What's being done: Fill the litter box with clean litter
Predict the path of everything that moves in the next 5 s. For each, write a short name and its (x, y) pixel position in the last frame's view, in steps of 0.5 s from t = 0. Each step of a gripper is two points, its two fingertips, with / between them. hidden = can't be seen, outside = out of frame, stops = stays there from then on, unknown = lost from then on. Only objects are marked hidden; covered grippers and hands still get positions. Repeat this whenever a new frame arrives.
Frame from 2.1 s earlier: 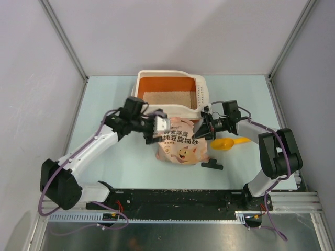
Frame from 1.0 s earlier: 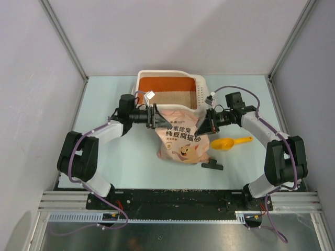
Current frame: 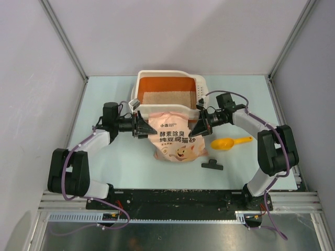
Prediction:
pink cat litter bag: (177, 137) (177, 138) (177, 139) (177, 139) (177, 140) (179, 142) (180, 144) stops
robot's left gripper: (156, 135)/(157, 133) (164, 134)/(164, 134) (161, 141)/(161, 141) (151, 125)/(153, 123) (172, 125)/(172, 139) (176, 134)/(174, 144) (174, 139)/(173, 140) (172, 138)/(172, 138) stops
robot's right gripper: (189, 136)/(189, 136) (189, 135)/(189, 135) (191, 138)/(191, 138) (190, 137)/(190, 137) (190, 137)/(190, 137) (190, 138)/(190, 138) (192, 138)/(192, 138) (210, 107)/(211, 108) (196, 138)/(196, 127) (190, 137)/(188, 127) (190, 138)/(189, 135)

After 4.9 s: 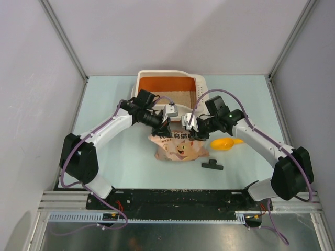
robot's left gripper: (171, 136)/(171, 136) (168, 136)/(168, 138) (164, 135)/(164, 137) (178, 130)/(178, 136) (183, 135)/(183, 135) (182, 135)/(182, 135) (182, 134)/(182, 134) (187, 127)/(187, 130) (192, 133)/(192, 133) stops
robot's right gripper: (190, 139)/(189, 133) (191, 138)/(191, 138) (193, 135)/(193, 135) (192, 135)/(192, 135) (199, 134)/(200, 128) (190, 134)/(190, 127) (196, 130)/(196, 130) (196, 131)/(196, 131) (198, 129)/(199, 127) (220, 144)/(222, 140) (218, 161)/(219, 158)

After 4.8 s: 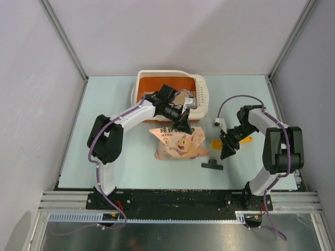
black bag clip: (212, 165) (212, 165) (214, 164) (216, 161) (209, 143) (204, 134) (202, 133) (203, 135) (203, 135) (206, 134) (213, 129)
robot's right gripper: (221, 158)/(221, 155) (216, 160)/(218, 157) (213, 162)/(214, 160) (221, 159)/(221, 159) (214, 140)/(214, 140) (205, 133)/(205, 133) (205, 132)/(205, 132) (206, 134)/(210, 127) (204, 136)/(206, 130) (206, 134)/(206, 134) (216, 127)/(216, 127)

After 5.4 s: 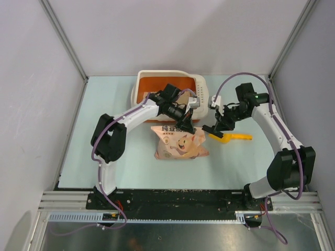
black bag clip: (213, 131) (210, 130) (209, 130) (206, 129) (201, 129) (196, 130) (191, 130) (189, 132) stops
robot's left gripper: (195, 133)/(195, 133) (196, 132)/(196, 135) (183, 128)/(183, 132) (181, 134)/(181, 134) (180, 131)/(180, 134) (173, 130)/(173, 132) (171, 134)/(171, 134) stops
robot's right gripper: (214, 129)/(215, 129) (210, 130)/(210, 130) (209, 126)/(209, 126) (207, 129)/(207, 129) (203, 127)/(203, 127) (197, 127)/(197, 127) (192, 128)/(192, 128) (189, 130)/(189, 130) (187, 132)/(187, 132) (186, 133)/(186, 132) (186, 135)/(185, 128)

